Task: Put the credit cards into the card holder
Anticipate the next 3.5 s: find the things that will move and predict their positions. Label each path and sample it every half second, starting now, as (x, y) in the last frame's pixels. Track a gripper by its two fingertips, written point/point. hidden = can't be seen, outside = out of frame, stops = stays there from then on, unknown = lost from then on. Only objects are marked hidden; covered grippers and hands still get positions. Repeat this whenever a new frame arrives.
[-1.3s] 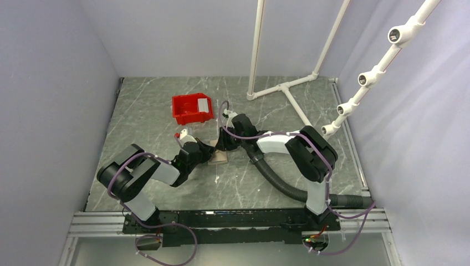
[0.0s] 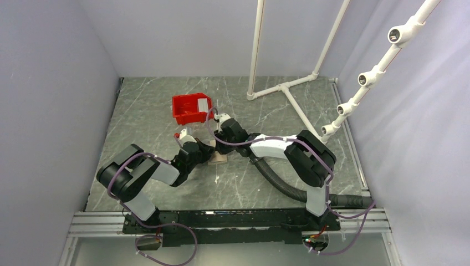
tan card holder: (217, 154) (219, 157) (218, 160) (214, 163) (214, 158) (258, 122) (283, 120) (286, 123)
robot's left gripper: (214, 152)/(214, 152) (213, 152)/(213, 152) (211, 161)/(212, 161) (192, 166)/(198, 162) (179, 163)/(187, 159) (176, 161)/(184, 156) (180, 157)/(188, 153) (180, 150)/(188, 146)
robot's right gripper: (218, 154)/(220, 153) (218, 153)/(219, 152) (211, 153)/(222, 150) (211, 164)/(228, 158) (205, 166)/(220, 157) (248, 110)/(257, 109) (280, 121)/(296, 121) (266, 115)/(287, 113)

